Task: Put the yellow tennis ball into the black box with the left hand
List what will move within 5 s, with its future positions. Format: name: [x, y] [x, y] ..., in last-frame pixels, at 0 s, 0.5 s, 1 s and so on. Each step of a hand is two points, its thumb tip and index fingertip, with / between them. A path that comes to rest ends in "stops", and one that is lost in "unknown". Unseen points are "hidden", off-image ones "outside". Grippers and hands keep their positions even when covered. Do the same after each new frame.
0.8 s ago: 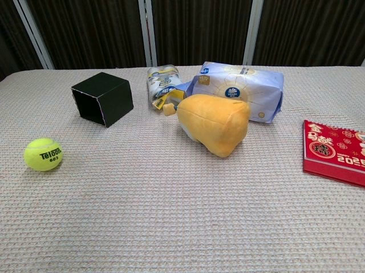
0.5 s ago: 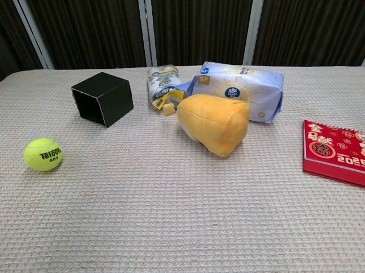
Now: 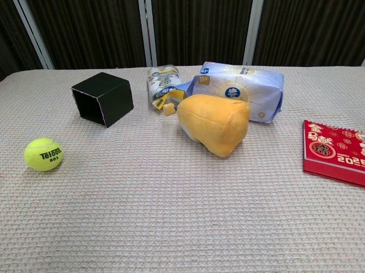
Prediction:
yellow tennis ball: [43, 154] [43, 154] [43, 154] [43, 154] [43, 154] [51, 149] [62, 140] [79, 125] [91, 113] [89, 111] [95, 104]
left robot hand: outside outside outside [4, 199]/[2, 192] [14, 193]/[9, 191] [23, 185]/[21, 182] [34, 171]/[31, 169] [44, 160]/[55, 150] [54, 148]/[76, 132] [67, 135]/[86, 116] [73, 130]/[90, 106]

